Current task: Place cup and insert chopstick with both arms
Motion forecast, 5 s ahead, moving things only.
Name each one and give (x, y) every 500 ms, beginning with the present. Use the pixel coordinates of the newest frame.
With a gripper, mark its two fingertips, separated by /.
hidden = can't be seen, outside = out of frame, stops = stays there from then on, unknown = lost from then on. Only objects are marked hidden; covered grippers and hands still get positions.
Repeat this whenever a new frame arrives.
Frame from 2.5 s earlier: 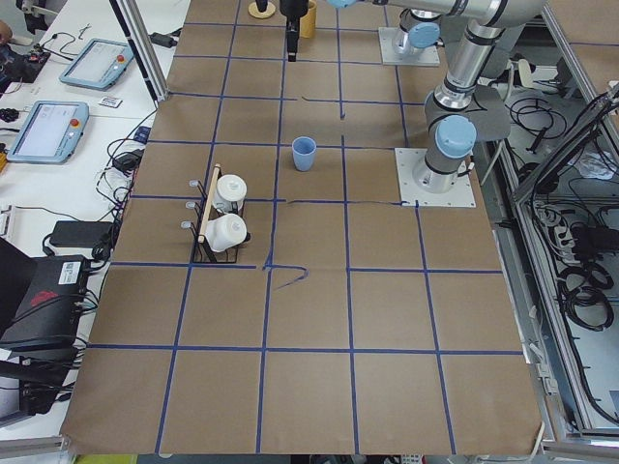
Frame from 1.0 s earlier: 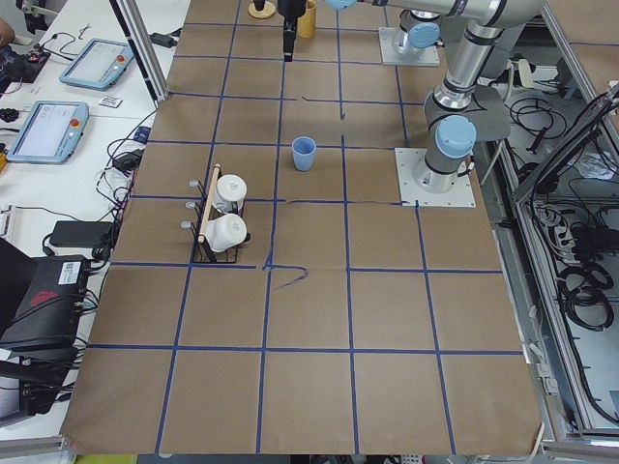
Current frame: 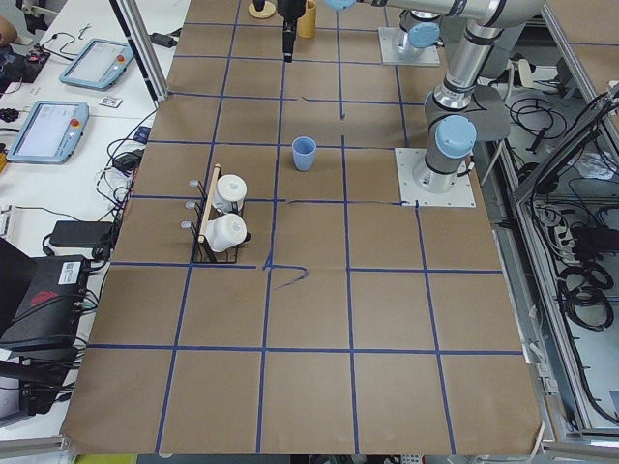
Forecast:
light blue cup: (304, 154) (304, 154) (304, 154) (304, 154) (304, 154) (304, 154) (303, 144) (301, 122) (299, 101) (299, 95) (299, 88)
robot's left gripper: (288, 63)/(290, 44) (287, 65)/(289, 46) (287, 80)/(288, 60) (290, 116)/(292, 96) (301, 136)/(303, 117) (303, 150)/(305, 134) (303, 149)/(304, 141) (295, 130)/(295, 129) (298, 92)/(297, 91) (300, 79)/(299, 78) (298, 80)/(297, 78)

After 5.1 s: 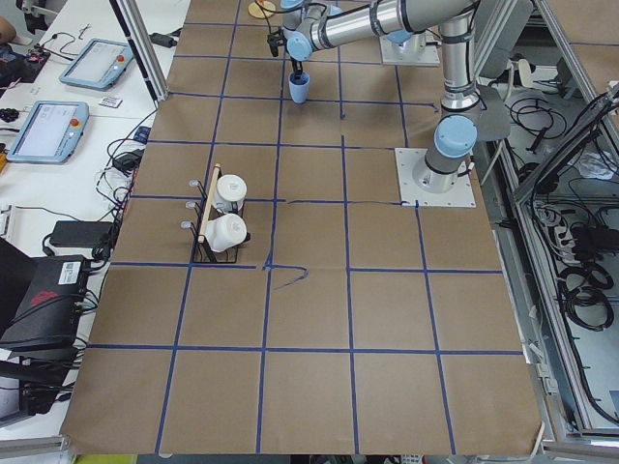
pink chopstick: hidden hidden hidden hidden hidden hidden hidden (293, 36) (295, 41) (300, 51) (304, 61)
robot's left gripper: (297, 80)/(296, 77) (285, 74)/(283, 58) (282, 65)/(282, 46) (308, 57)/(311, 38) (308, 66)/(310, 48) (299, 69)/(301, 50) stops
robot's right gripper: outside outside outside outside outside outside outside outside (315, 27)/(316, 26) (318, 37)/(319, 36) (315, 45)/(316, 43)

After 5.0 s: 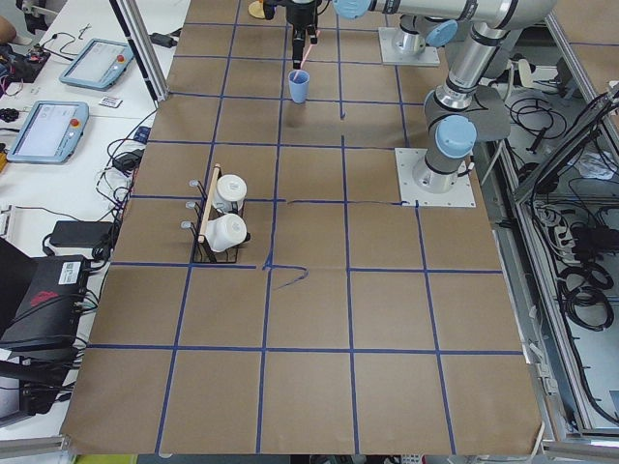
pink chopstick: (304, 61) (302, 68) (302, 72) (305, 73) stops
robot's right gripper: (316, 45)/(316, 43) (313, 51)/(313, 50) (306, 54)/(307, 47) (281, 20)/(283, 7) outside stops

